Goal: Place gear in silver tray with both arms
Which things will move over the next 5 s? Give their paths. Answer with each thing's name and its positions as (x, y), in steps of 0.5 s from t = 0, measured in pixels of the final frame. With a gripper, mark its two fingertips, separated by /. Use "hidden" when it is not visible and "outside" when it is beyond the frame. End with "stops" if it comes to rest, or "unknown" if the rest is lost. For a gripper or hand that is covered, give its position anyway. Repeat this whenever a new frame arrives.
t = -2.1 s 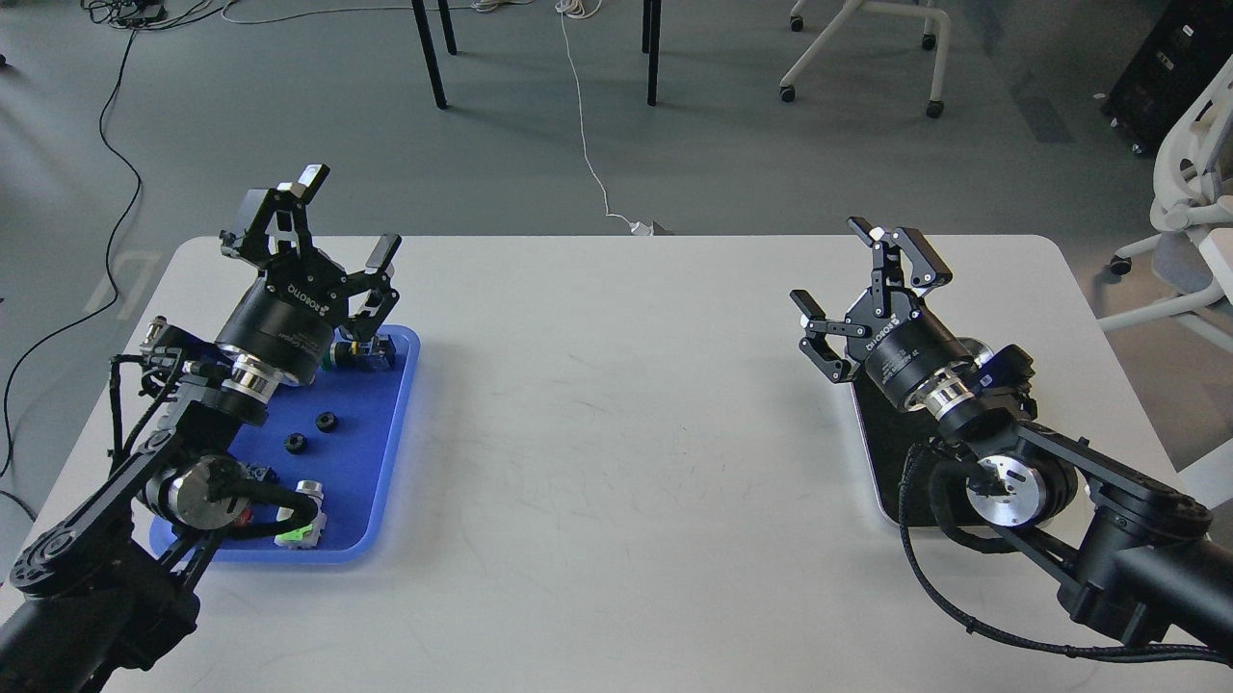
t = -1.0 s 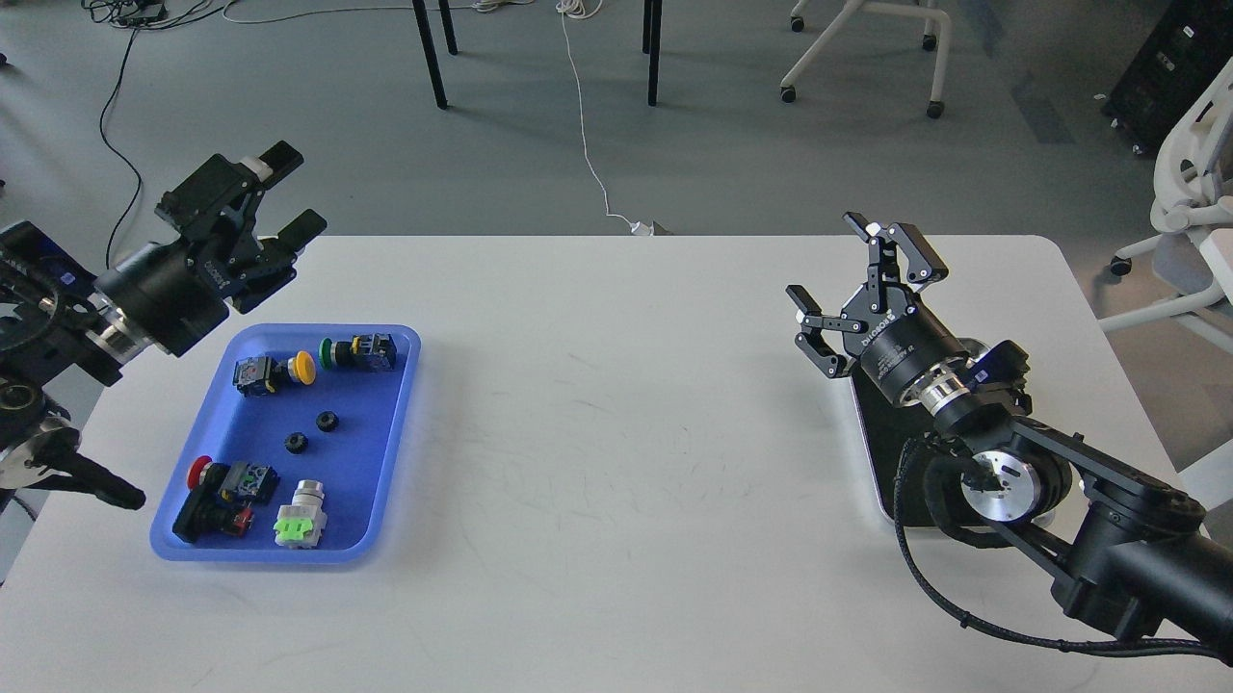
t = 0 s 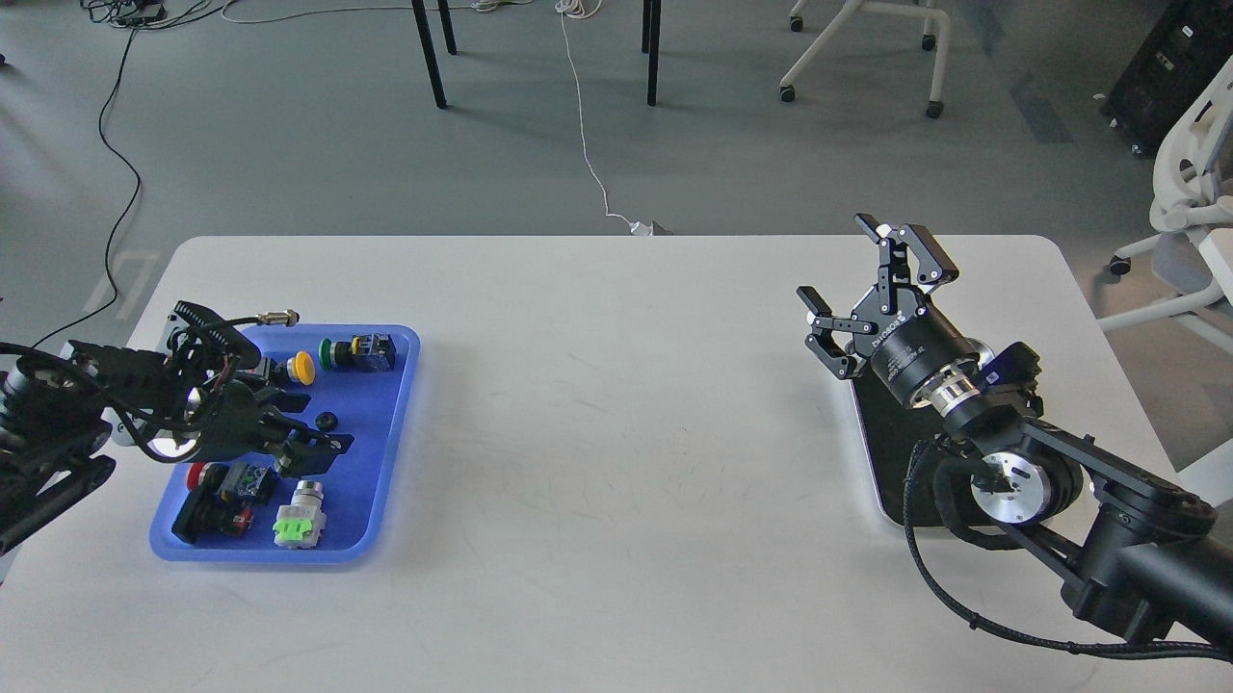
small black gear: (327, 420) (327, 420) (327, 420) hidden hidden hidden hidden hidden (659, 464) stops
robot's left gripper: (350, 442)/(310, 407) (343, 435)/(310, 410) (333, 431)/(325, 426) (375, 378)/(367, 371) (593, 379)/(587, 367) (687, 458)/(682, 446) (672, 493)/(649, 442) (749, 407)/(703, 354) (577, 154)/(581, 220) (341, 163)/(399, 228) (343, 147)/(406, 214)
robot's right gripper: (858, 218)/(804, 284) (859, 219)/(805, 285) (859, 220)/(805, 286) (859, 220)/(805, 286) (919, 215)/(863, 281) (953, 227)/(893, 290) (953, 227)/(894, 291) (951, 219)/(893, 284) (798, 243)/(801, 301) (698, 432)/(735, 383) (663, 481)/(682, 418)

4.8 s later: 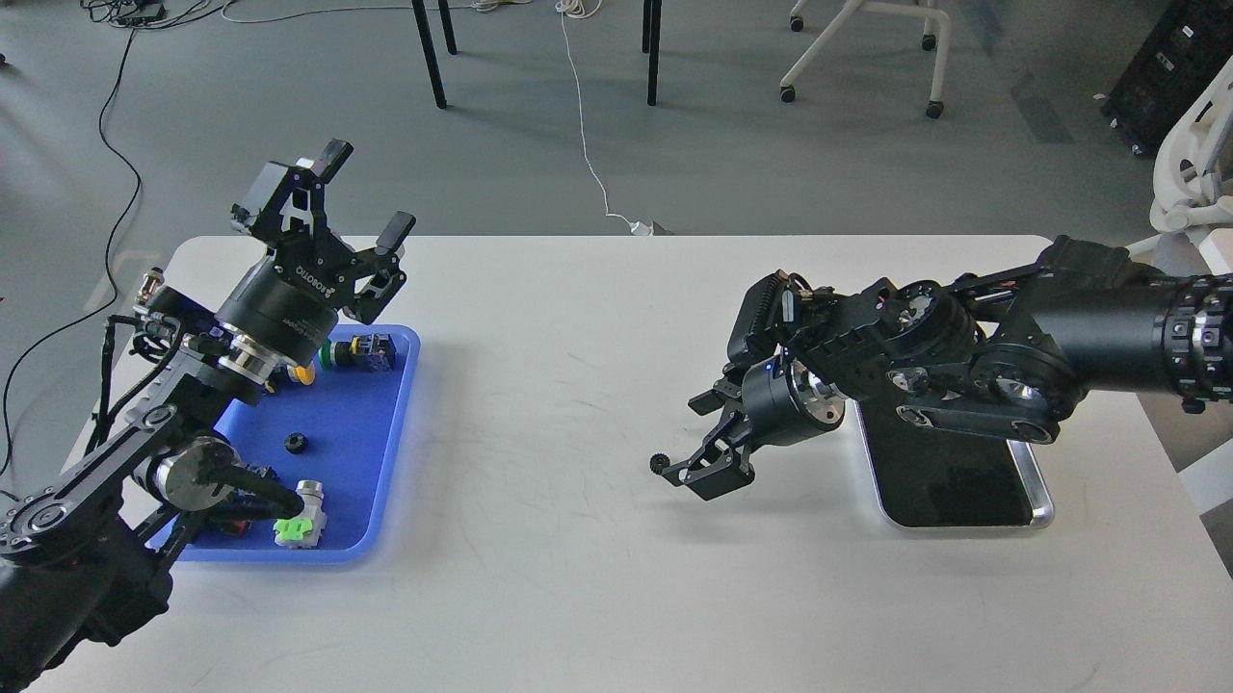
robot's left gripper: (341, 148)/(404, 214) (345, 146)/(408, 213) (348, 158)/(412, 224) (350, 159)/(413, 225) (351, 160)/(415, 225) (357, 160)/(421, 225) (366, 161)/(430, 226) (364, 162)/(428, 227) (397, 199)/(425, 260) (357, 418)/(304, 381) (325, 441)/(287, 407)
robot's right gripper: (671, 479)/(694, 415) (646, 492)/(658, 444) (645, 494)/(656, 454) (651, 482)/(655, 466) (653, 474)/(656, 465) (870, 376)/(875, 367) (946, 413)/(956, 399) (888, 393)/(931, 343) (783, 222)/(798, 272) (806, 220)/(771, 288) (807, 222)/(773, 290)

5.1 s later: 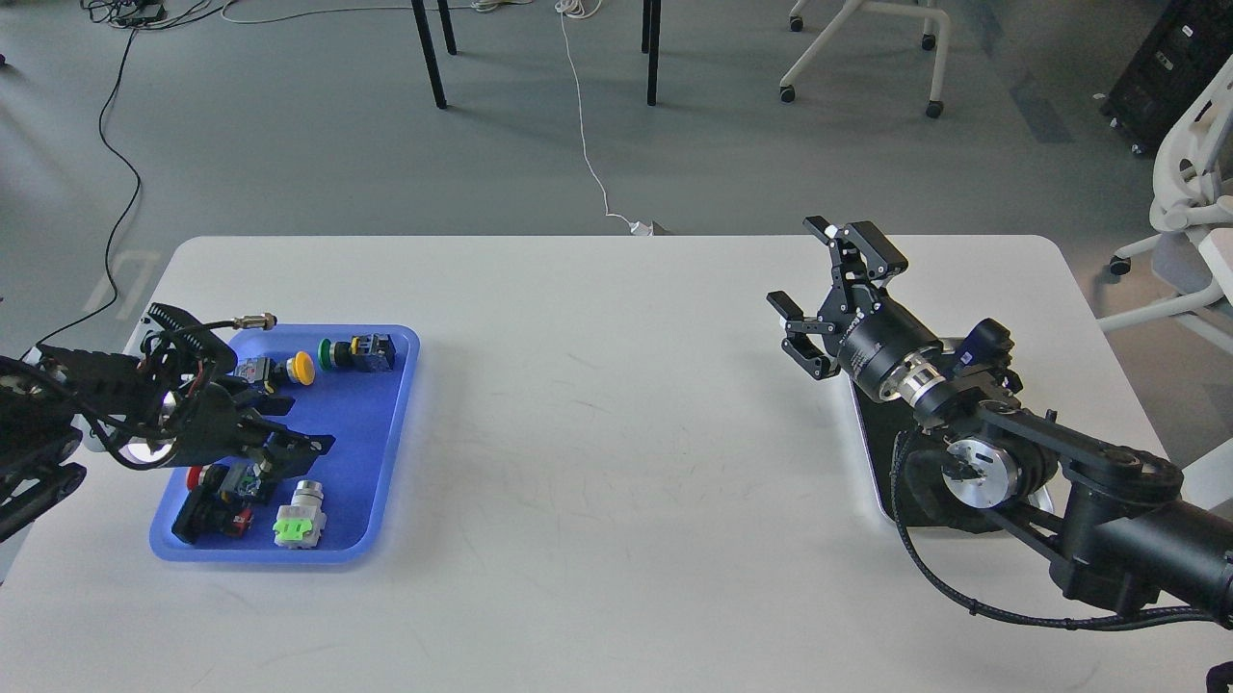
small black gear: hidden (297, 443) (297, 443) hidden hidden hidden hidden hidden (659, 470) hidden (659, 470)
robot's left gripper: (328, 441)/(291, 409) (317, 449)/(290, 427) (308, 449)/(300, 442) (337, 396)/(329, 389) (604, 398)/(598, 387) (693, 474)/(688, 462) (682, 495)/(660, 438) (725, 416)/(681, 365) (452, 139)/(472, 205) (309, 124)/(367, 192) (317, 119)/(376, 187)
robot's right gripper: (808, 221)/(773, 290) (808, 221)/(773, 290) (808, 221)/(773, 289) (816, 212)/(780, 280) (866, 201)/(829, 270) (868, 133)/(827, 208) (843, 122)/(807, 198) (850, 126)/(815, 202) (731, 314)/(773, 327) (650, 452)/(680, 394) (654, 491)/(668, 443)

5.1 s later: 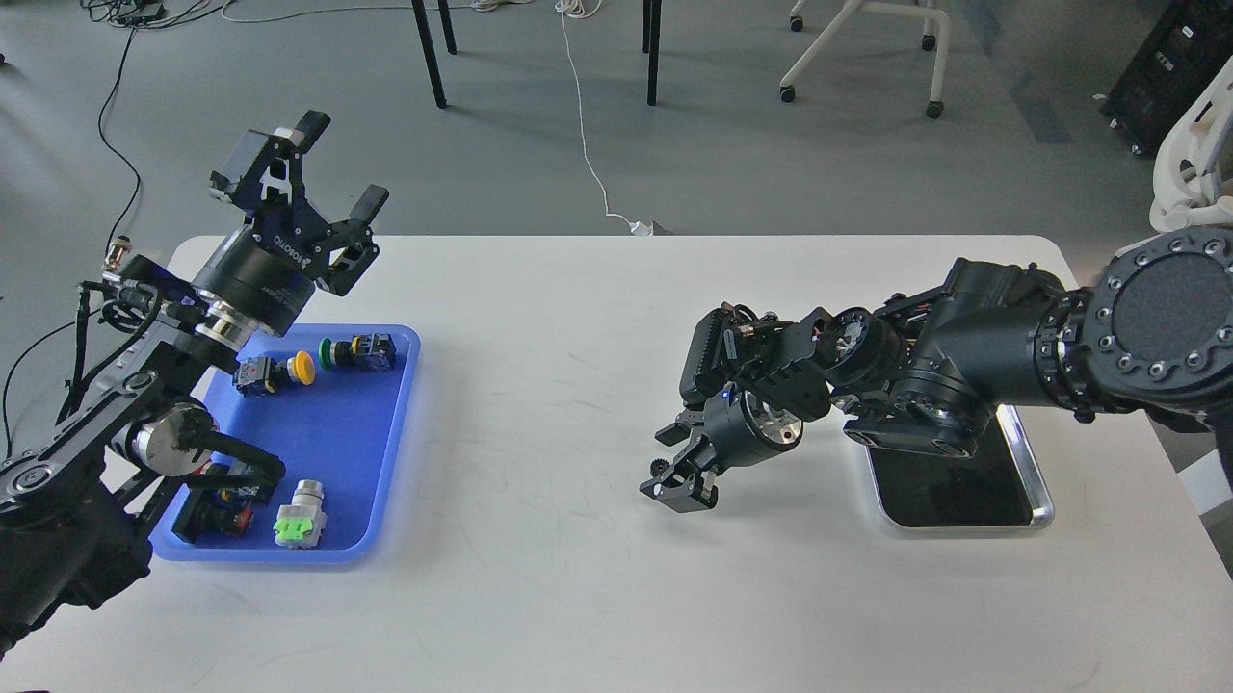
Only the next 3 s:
robot's left gripper: (318, 119)/(377, 188) (317, 116)/(377, 185) (318, 115)/(379, 183) (314, 112)/(375, 180) (317, 112)/(378, 180) (346, 119)/(407, 187) (351, 121)/(412, 188)
robot's right gripper: (652, 493)/(666, 445) (650, 487)/(662, 449) (653, 490)/(661, 462) (656, 483)/(659, 472) (696, 413)/(700, 402) (929, 428)/(935, 418) (928, 465)/(965, 411)

